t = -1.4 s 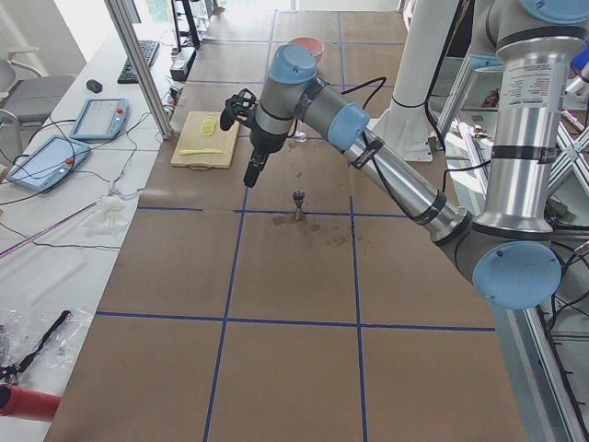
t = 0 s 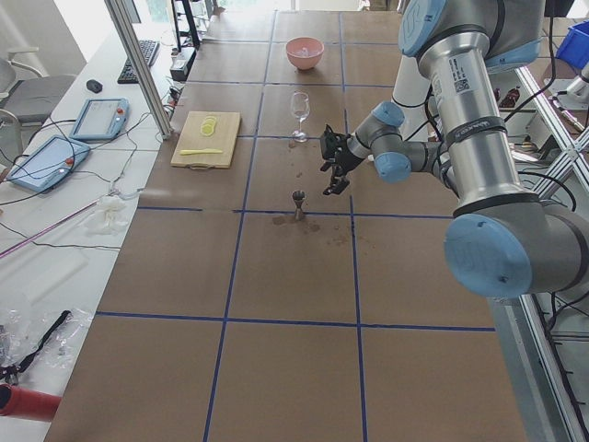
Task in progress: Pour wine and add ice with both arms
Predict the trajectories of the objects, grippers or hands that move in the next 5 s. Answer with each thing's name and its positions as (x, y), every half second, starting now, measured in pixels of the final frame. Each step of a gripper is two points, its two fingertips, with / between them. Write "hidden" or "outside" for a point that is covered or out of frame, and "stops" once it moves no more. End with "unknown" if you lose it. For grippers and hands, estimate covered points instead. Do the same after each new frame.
steel jigger: (298, 204) (298, 204) (298, 204) (298, 204) (298, 204) (298, 204) (298, 204) (297, 204) (295, 194) (290, 172) (284, 150)
robot's left gripper: (325, 195)/(322, 173) (326, 211)/(323, 191) (316, 213)/(314, 194) (309, 213)/(308, 196) (301, 213)/(299, 196) (296, 211)/(295, 199) (293, 212)/(293, 204) (293, 212)/(292, 205) (291, 204)/(291, 199) (287, 182)/(287, 178) (278, 157)/(278, 153)
robot's right gripper: outside outside outside (283, 2)/outside (282, 5)/(286, 1) (282, 7)/(286, 3) (282, 7)/(286, 3) (282, 7)/(286, 3) (282, 8)/(286, 3) (283, 12)/(286, 7) (284, 24)/(287, 18)

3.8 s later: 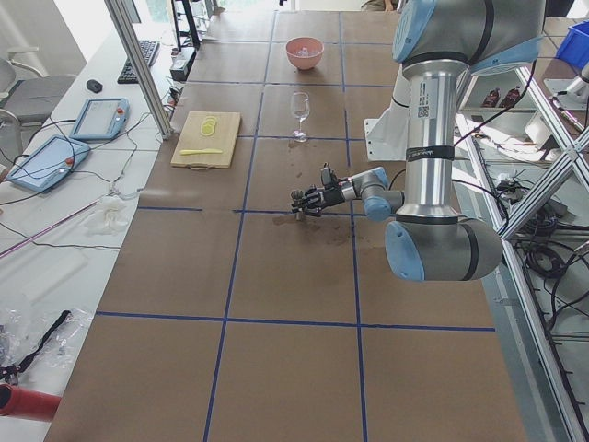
steel jigger: (297, 204) (292, 182) (287, 160) (282, 141) (277, 126) (280, 114) (290, 105) (299, 96) stops
robot's left gripper: (292, 210)/(292, 206) (289, 192)/(289, 187) (284, 170)/(284, 165) (270, 149)/(271, 145) (267, 134)/(268, 131) (275, 114)/(276, 111) (290, 103)/(292, 100) stops
robot's right gripper: (282, 8)/(286, 3) (283, 9)/(286, 4) (283, 17)/(286, 12) (287, 30)/(290, 24) (293, 41)/(296, 35) (298, 46)/(301, 39) stops

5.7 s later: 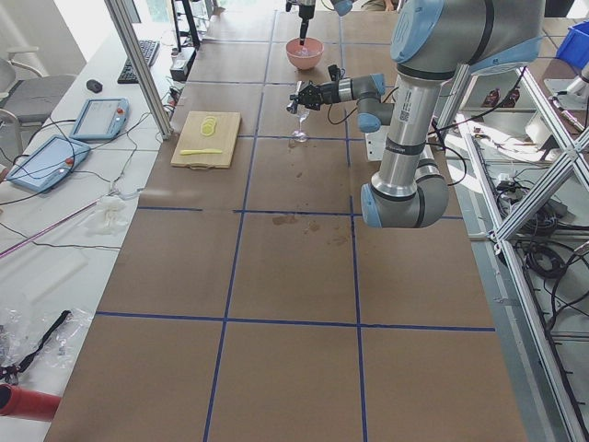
steel jigger: (298, 97) (297, 95) (296, 94) (296, 93) (295, 96) (291, 106) (287, 116) (284, 129) (283, 135) (283, 139) (283, 143)
robot's left gripper: (290, 99)/(292, 103) (289, 97)/(290, 101) (288, 93)/(289, 98) (287, 92)/(288, 97) (286, 91)/(287, 96) (282, 100)/(283, 104) (278, 114)/(279, 117) (277, 127)/(278, 130) (276, 139)/(277, 142) stops

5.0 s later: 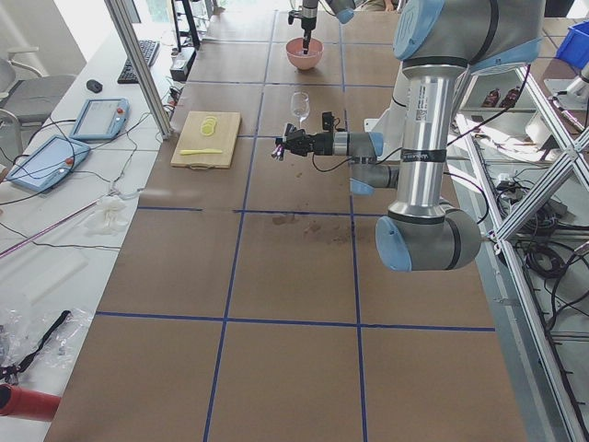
steel jigger: (283, 143) (283, 149) (283, 158) (285, 168) (286, 179) (287, 187) (288, 191) (287, 196) (287, 201) (286, 205) (286, 208)
robot's left gripper: (276, 142)/(276, 145) (276, 146)/(277, 149) (276, 157)/(277, 160) (278, 173)/(280, 173) (280, 182)/(281, 180) (280, 192)/(281, 189) (281, 196)/(282, 191) (282, 204)/(283, 199) (282, 209)/(283, 204) (280, 210)/(281, 206) (279, 217)/(281, 207)
robot's right gripper: (306, 56)/(307, 51) (305, 53)/(306, 51) (302, 49)/(303, 46) (299, 43)/(300, 41) (297, 39)/(297, 37) (295, 35)/(296, 34) (293, 33)/(293, 32) stops

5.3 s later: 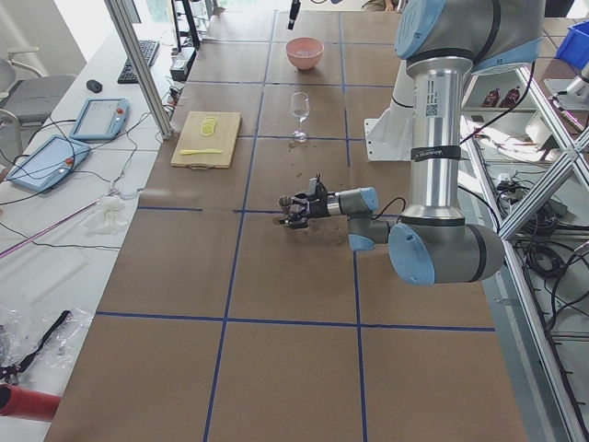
robot's left gripper: (279, 220)/(283, 205) (284, 220)/(289, 202) (288, 224)/(294, 206) (296, 229)/(303, 210) (308, 222)/(316, 203) (320, 216)/(327, 195) (330, 202)/(335, 181) (335, 185)/(339, 163) (333, 171)/(337, 148) (328, 142)/(331, 119) (319, 113)/(322, 92)
robot's right gripper: (290, 32)/(291, 32) (290, 31)/(290, 31) (293, 35)/(293, 36) (299, 51)/(299, 51) (306, 68)/(306, 68) (305, 84)/(305, 83) (298, 93)/(299, 92) (299, 95)/(299, 94) (302, 97)/(302, 95) (304, 92)/(305, 88) (297, 82)/(299, 78)

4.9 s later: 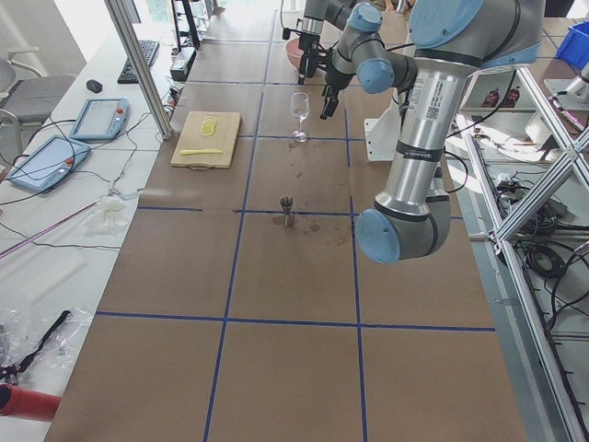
robot's left gripper: (322, 119)/(324, 98) (303, 105)/(307, 86) (248, 116)/(257, 100) (204, 167)/(219, 149) (211, 247)/(224, 220) (243, 296)/(251, 265) (249, 313)/(256, 281) stops
robot's right gripper: (300, 86)/(302, 82) (284, 66)/(287, 61) (274, 49)/(275, 41) (271, 32)/(270, 22) (281, 17)/(279, 8) (287, 12)/(285, 4) (292, 8)/(292, 1) stops

